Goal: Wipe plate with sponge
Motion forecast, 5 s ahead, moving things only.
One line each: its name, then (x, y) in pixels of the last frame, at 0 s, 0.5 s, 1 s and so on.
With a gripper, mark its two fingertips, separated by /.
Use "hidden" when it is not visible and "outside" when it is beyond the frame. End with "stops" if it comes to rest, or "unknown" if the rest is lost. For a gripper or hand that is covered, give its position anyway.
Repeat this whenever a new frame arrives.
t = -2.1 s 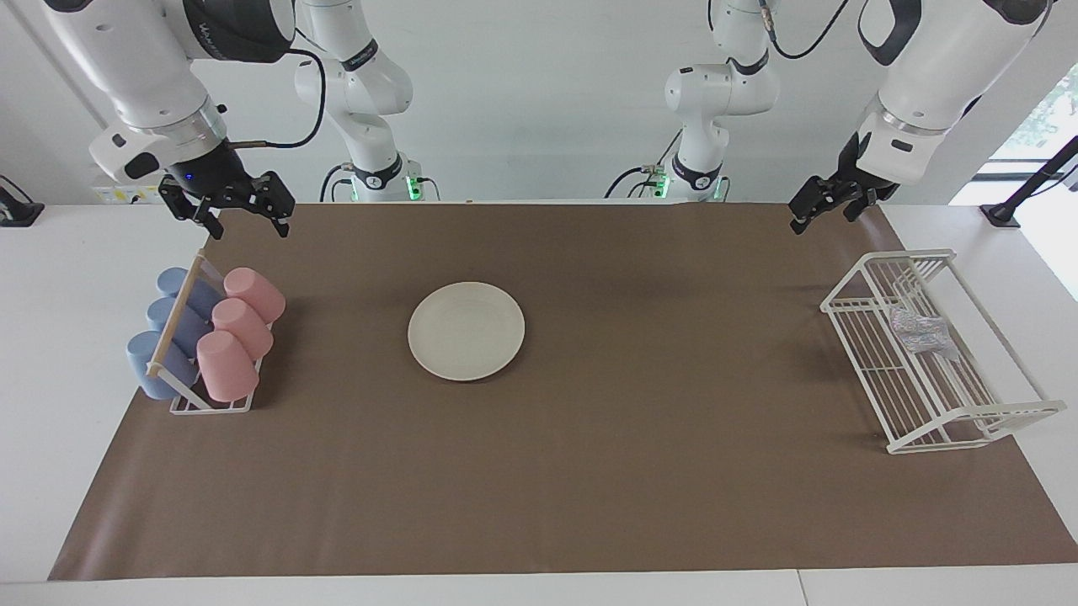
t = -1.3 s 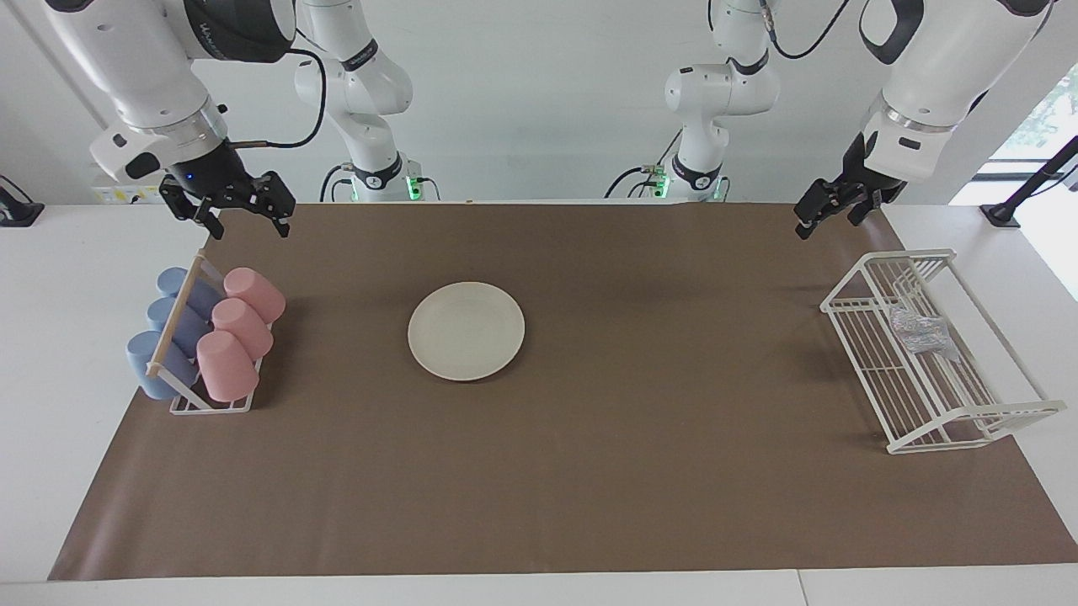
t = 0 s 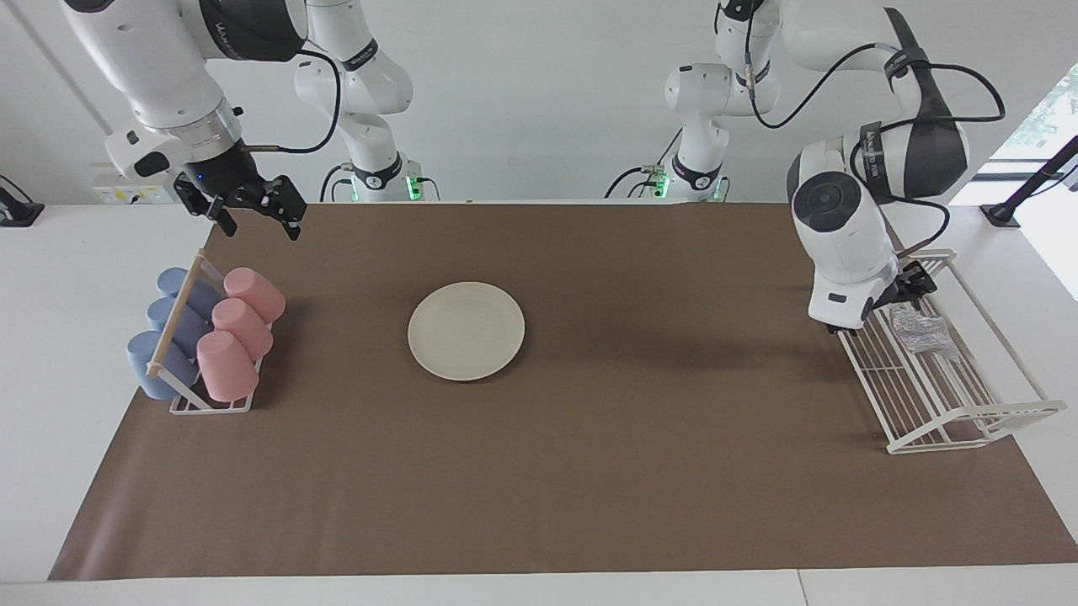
silver mesh sponge: (921, 332) (921, 332) (921, 332) (928, 335) (931, 338) (887, 335) (781, 313) (712, 287) (654, 263) (613, 252) (576, 246)
robot's left gripper: (857, 329)/(915, 304) (880, 353)/(936, 329) (890, 352)/(942, 328) (912, 344)/(925, 338) (921, 342)/(924, 341) (875, 329)/(877, 327) (786, 320)/(788, 319) (721, 288)/(723, 287) (669, 263)/(669, 263) (608, 253)/(608, 254) (589, 246)/(589, 247)
robot's right gripper: (234, 232)/(294, 236) (286, 223)/(337, 241) (329, 212)/(372, 238) (365, 206)/(400, 236) (421, 222)/(454, 252) (470, 233)/(501, 265) (479, 228)/(511, 261) (479, 227)/(510, 260) (482, 224)/(513, 258) stops

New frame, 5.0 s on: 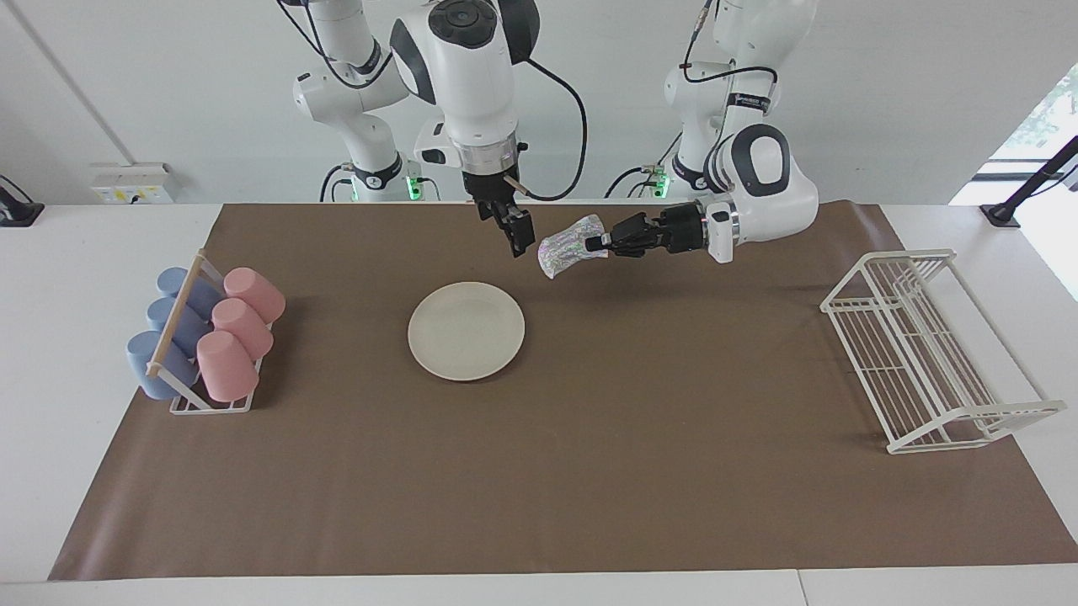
silver mesh sponge: (573, 246) (569, 244) (568, 244) (568, 244) (569, 243) (570, 240) (559, 250) (524, 287) (500, 316) (482, 326) (457, 332)
robot's left gripper: (589, 246)/(589, 247) (584, 244)/(584, 245) (583, 244)/(583, 245) (584, 243)/(584, 244) (584, 243)/(584, 244) (584, 240)/(584, 241) (587, 232)/(588, 249) (592, 228)/(593, 251) (596, 240)/(602, 261) (612, 255)/(629, 274) (642, 266)/(660, 284)
robot's right gripper: (489, 220)/(519, 254) (525, 224)/(552, 256) (536, 222)/(560, 253) (542, 229)/(565, 258) (549, 239)/(563, 256) (560, 246)/(561, 248) (559, 247)/(560, 248) (513, 302)/(514, 303) (489, 319)/(490, 321) (481, 328)/(481, 330) (441, 340)/(442, 342)

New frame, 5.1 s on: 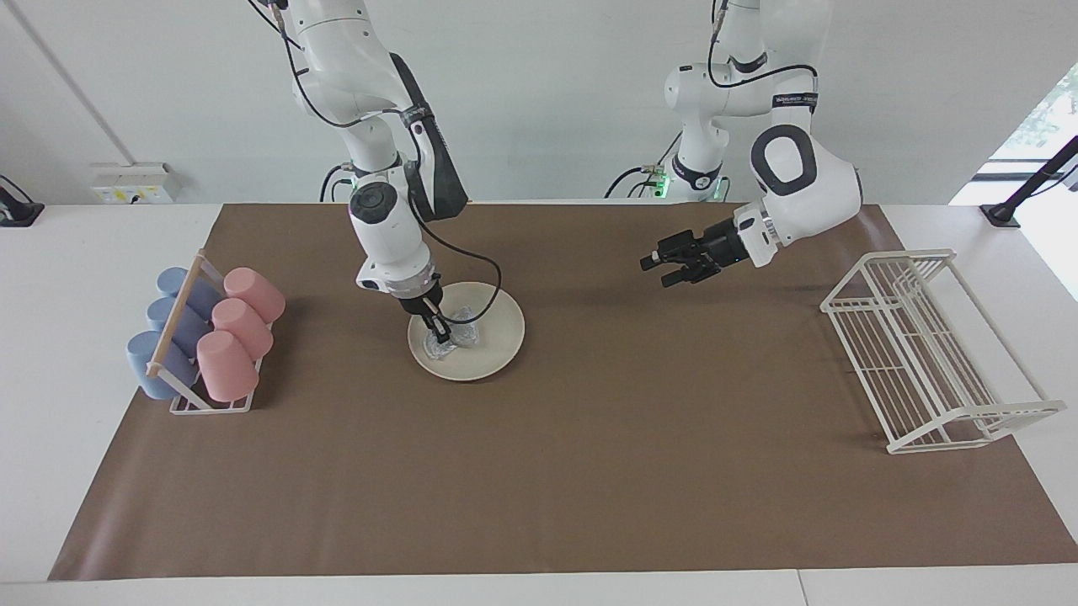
silver mesh sponge: (451, 333) (462, 333) (465, 335) (457, 338) (489, 325) (514, 313) (528, 278) (538, 263) stops
robot's left gripper: (643, 267)/(662, 283) (645, 269)/(665, 281) (645, 269)/(665, 280) (646, 269)/(665, 280) (646, 269)/(666, 280) (647, 269)/(670, 281) (628, 249)/(644, 270) (593, 227)/(601, 255) (563, 231)/(574, 258) (553, 237)/(562, 257) (553, 247)/(554, 249)
robot's right gripper: (443, 340)/(443, 341) (486, 325)/(487, 327) (448, 341)/(449, 343) (441, 343)/(442, 345) (480, 327)/(481, 329) (502, 320)/(503, 322) (519, 284)/(520, 286) (534, 261)/(535, 263) stops

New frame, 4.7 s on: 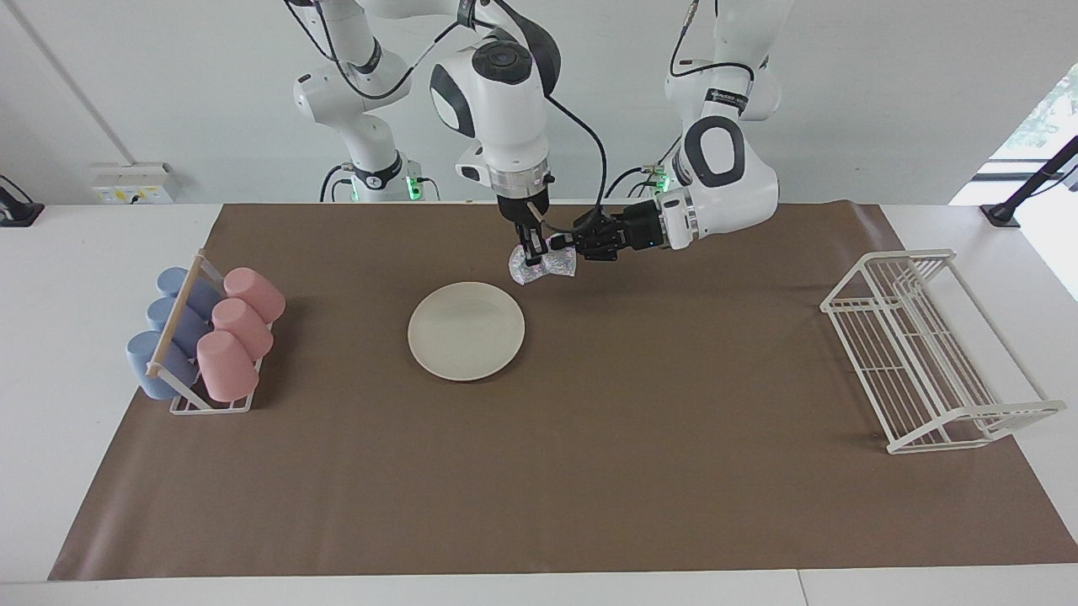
silver mesh sponge: (542, 259) (542, 261) (547, 264) (567, 280) (608, 294) (649, 286) (695, 274) (763, 255) (831, 248) (907, 247) (928, 290)
robot's left gripper: (552, 243)/(556, 252) (553, 247)/(554, 249) (557, 250)/(558, 252) (574, 267)/(575, 269) (611, 282)/(614, 283) (645, 270)/(649, 270) (690, 257)/(694, 257) (756, 238)/(761, 236) (817, 234)/(821, 231) (884, 235)/(888, 232) (910, 280)/(914, 278)
robot's right gripper: (533, 262)/(534, 264) (533, 262)/(534, 264) (520, 247)/(537, 273) (440, 233)/(473, 262) (349, 220)/(393, 242) (307, 225)/(360, 235) (288, 229)/(343, 231) (288, 234)/(345, 232) (273, 241)/(330, 238) stops

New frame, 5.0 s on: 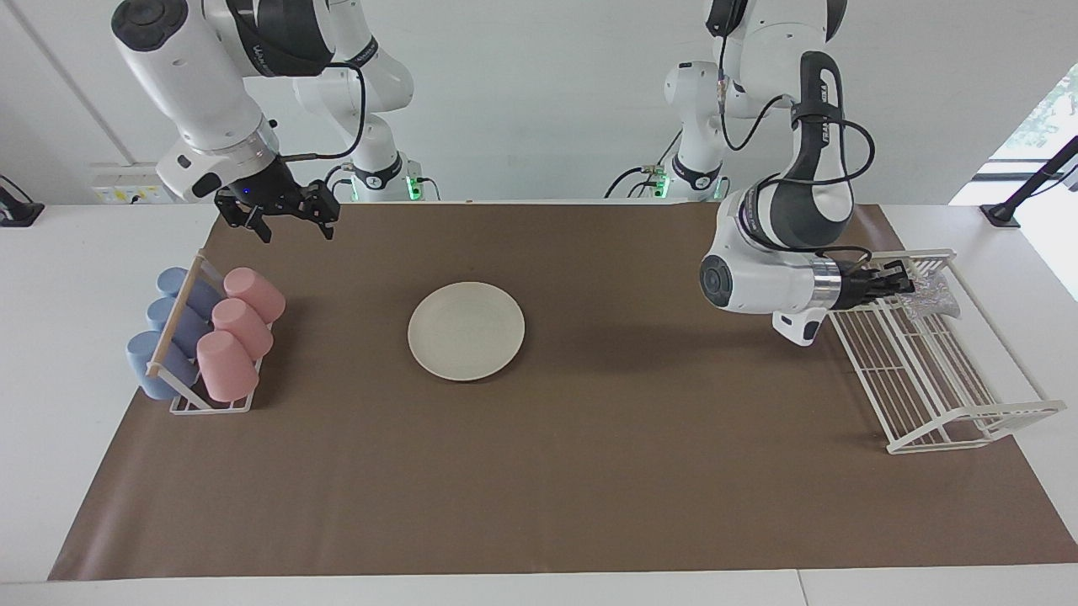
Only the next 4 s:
silver mesh sponge: (930, 295) (938, 312) (920, 323) stops
robot's left gripper: (909, 285)/(913, 284) (918, 306)/(923, 304) (898, 318)/(902, 316) (891, 322)/(907, 315) (870, 329)/(919, 307) (860, 306)/(918, 282) (846, 253)/(903, 230) (820, 209)/(869, 197) (803, 222)/(852, 210)

